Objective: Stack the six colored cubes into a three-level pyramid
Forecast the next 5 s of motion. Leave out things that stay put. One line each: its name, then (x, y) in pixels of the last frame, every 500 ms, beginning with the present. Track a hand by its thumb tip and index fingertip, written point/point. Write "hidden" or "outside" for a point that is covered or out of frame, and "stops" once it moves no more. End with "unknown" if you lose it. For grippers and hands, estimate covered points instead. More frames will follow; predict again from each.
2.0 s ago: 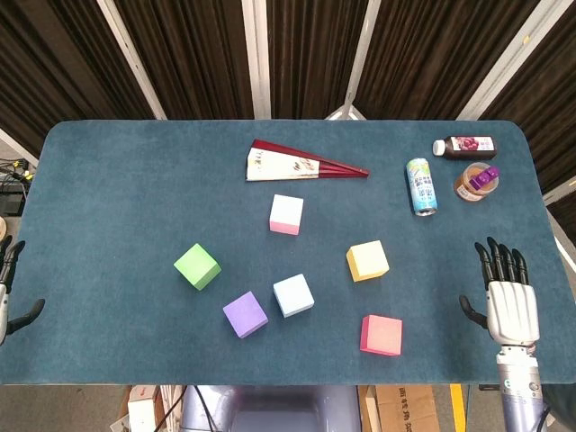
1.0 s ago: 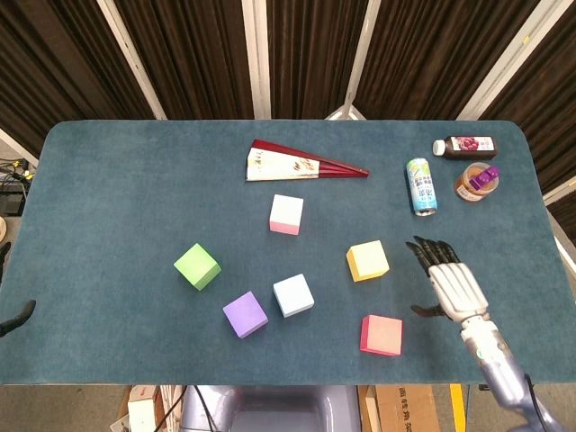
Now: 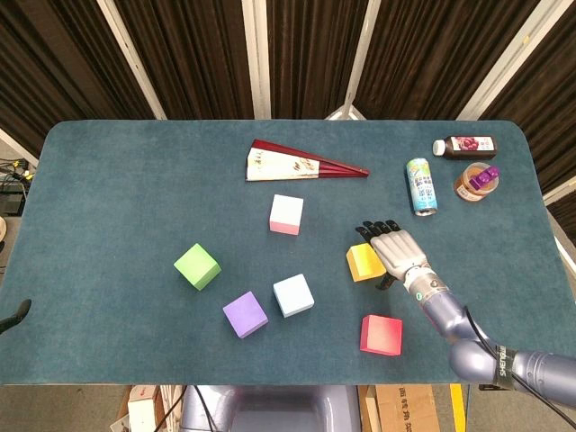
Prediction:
yellow cube: (367, 261) (367, 261) (367, 261) (367, 261) (366, 260) (366, 259) (367, 252) (356, 243) (335, 225) (327, 223) (318, 222)
right robot hand: (377, 287)/(356, 229) (383, 287)/(360, 235) (379, 285)/(357, 235) (376, 281)/(356, 236) (370, 274)/(355, 238) (369, 273)/(357, 239) (371, 268)/(359, 233) (355, 257)/(351, 220) (330, 239)/(334, 203) (322, 237)/(324, 201) (313, 236)/(315, 200)

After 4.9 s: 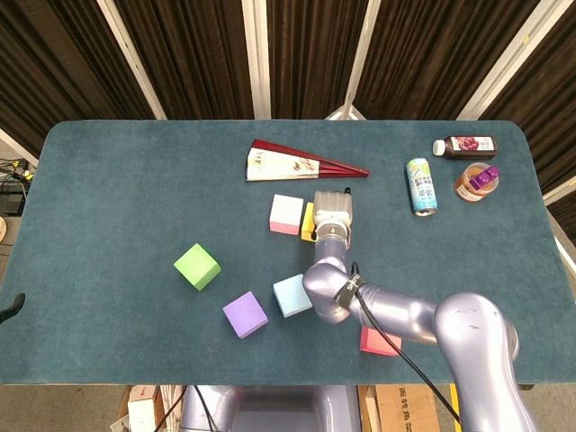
left robot hand: (23, 294)/(0, 239) (22, 294)/(0, 239) (20, 293)/(0, 239) (20, 293)/(0, 239) (20, 293)/(0, 239) (20, 293)/(0, 239) (20, 293)/(0, 239) (35, 294)/(9, 239) (33, 292)/(5, 237) (33, 288)/(5, 232) (43, 288)/(19, 232)
right robot hand: (314, 237)/(316, 201) (311, 233)/(312, 198) (309, 231)/(309, 197) (308, 231)/(308, 197) (306, 232)/(306, 197) (306, 231)/(308, 193) (306, 232)/(306, 193) (307, 231)/(308, 189) (310, 232)/(309, 189) (321, 236)/(321, 187) (363, 241)/(364, 189)

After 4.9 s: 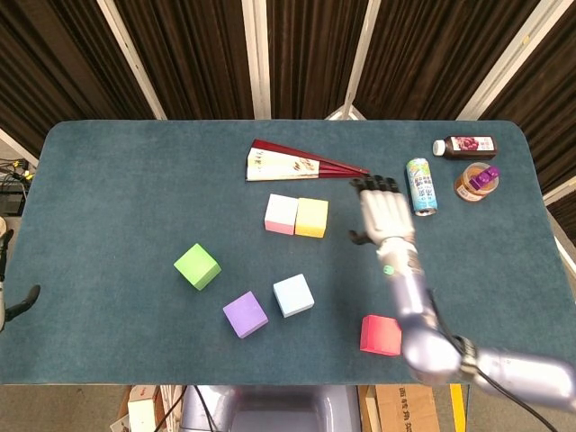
left robot hand: (38, 286)/(12, 230) (66, 293)/(50, 237) (87, 287)/(85, 225) (126, 272)/(150, 215) (155, 272)/(191, 223) (170, 278)/(206, 231) (180, 280)/(214, 237) (184, 279)/(217, 241) (185, 280)/(217, 240) (183, 282)/(215, 242) (183, 282)/(213, 246)
right robot hand: (351, 233)/(352, 181) (413, 272)/(413, 220) (436, 309)/(441, 252) (447, 313)/(456, 255) (451, 311)/(463, 253) (453, 310)/(468, 252) stops

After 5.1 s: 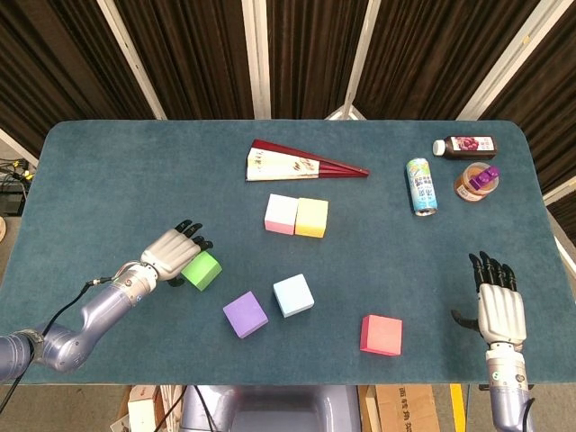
green cube: (199, 267) (198, 268) (196, 265) (193, 248) (199, 225) (218, 213) (235, 207) (245, 206) (251, 208) stops
left robot hand: (183, 282)/(212, 247) (182, 280)/(209, 248) (180, 275)/(204, 244) (179, 260)/(198, 227) (188, 238)/(201, 204) (208, 227)/(220, 193) (224, 220)/(236, 186) (233, 220)/(246, 186) (240, 222)/(252, 187) stops

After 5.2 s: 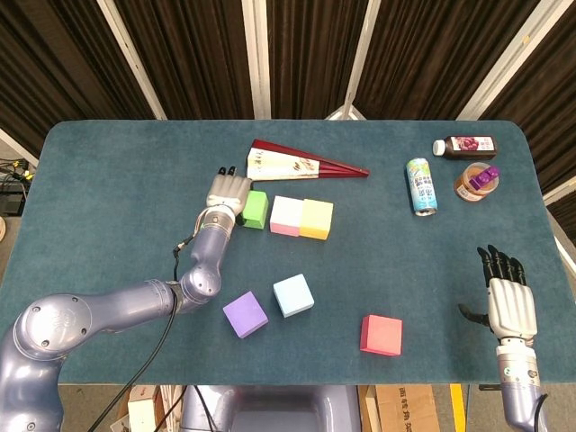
left robot hand: (242, 223)/(251, 187) (246, 223)/(257, 188) (247, 223)/(259, 188) (249, 224)/(260, 188) (251, 225)/(262, 189) (253, 227)/(265, 184) (255, 222)/(268, 174) (217, 218)/(230, 165) (152, 218)/(165, 158) (75, 269)/(64, 215) (74, 270)/(62, 217)
right robot hand: (460, 305)/(479, 247) (460, 305)/(479, 248) (461, 305)/(480, 248) (462, 305)/(481, 248) (463, 305)/(482, 248) (463, 305)/(482, 248) (462, 306)/(481, 249) (457, 307)/(474, 250) (450, 310)/(464, 252) (439, 310)/(448, 251) (433, 324)/(429, 259)

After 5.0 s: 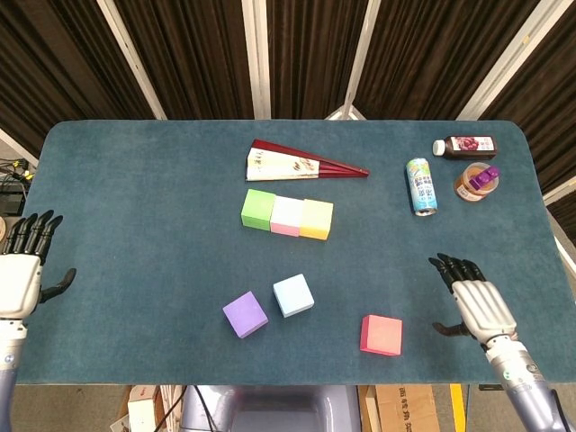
left robot hand: (74, 270)/(62, 217) (71, 264)/(62, 216) (71, 261)/(59, 210) (72, 261)/(59, 209) (73, 260)/(59, 208) (72, 260)/(59, 208) stops
right robot hand: (433, 324)/(429, 259) (420, 352)/(415, 283) (400, 360)/(389, 290) (383, 360)/(375, 295) (378, 353)/(375, 291) (376, 352)/(374, 295) (374, 356)/(372, 299) (373, 355)/(371, 298) (373, 353)/(371, 300) (374, 353)/(372, 306) (374, 355)/(372, 311)

